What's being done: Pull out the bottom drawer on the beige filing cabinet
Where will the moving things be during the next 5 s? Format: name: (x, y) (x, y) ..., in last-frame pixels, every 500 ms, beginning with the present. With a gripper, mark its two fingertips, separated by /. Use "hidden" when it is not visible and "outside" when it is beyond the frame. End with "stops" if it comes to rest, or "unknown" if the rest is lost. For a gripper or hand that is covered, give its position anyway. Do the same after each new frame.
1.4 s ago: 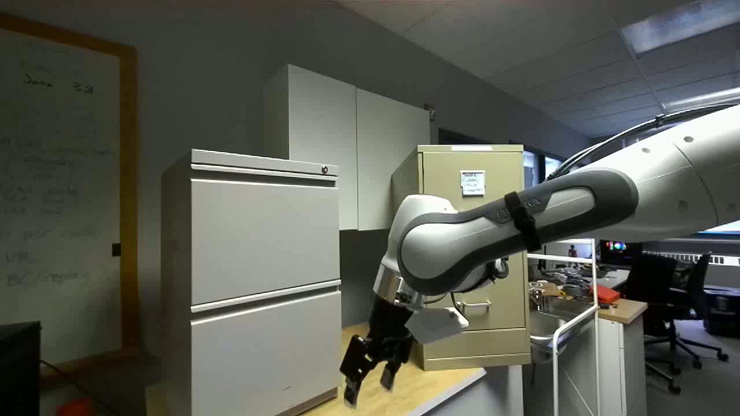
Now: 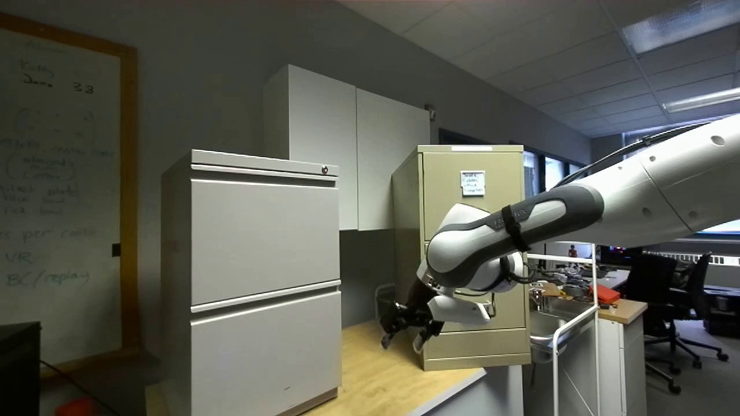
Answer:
gripper: (416, 347)/(385, 346) (455, 334)/(427, 318) (480, 333)/(459, 308) (500, 311)/(488, 282) (501, 303)/(491, 275) (491, 311)/(479, 286) (492, 313)/(480, 290) (484, 316)/(478, 304) (474, 311)/(473, 310) (471, 313)/(470, 312) (476, 318)/(475, 317)

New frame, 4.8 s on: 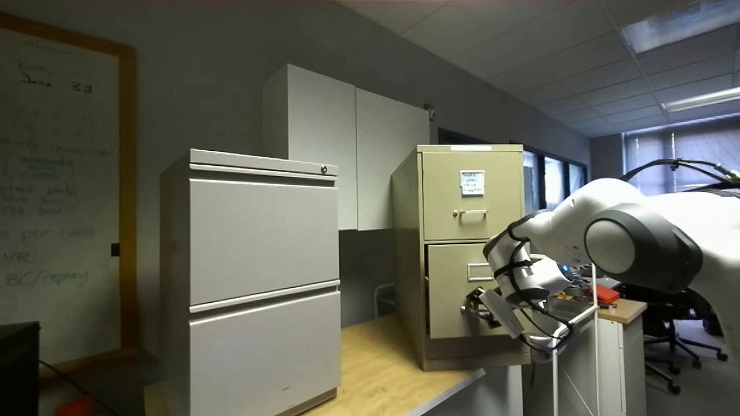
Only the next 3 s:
beige filing cabinet drawer: (479, 290) (483, 293) (489, 297) (494, 301) (499, 304) (504, 308) (509, 312)
gripper: (474, 316)/(473, 315) (480, 321)/(479, 320) (486, 327)/(485, 326) (492, 333)/(491, 332) (497, 338)/(496, 336) (511, 354)/(501, 341) (542, 371)/(514, 340)

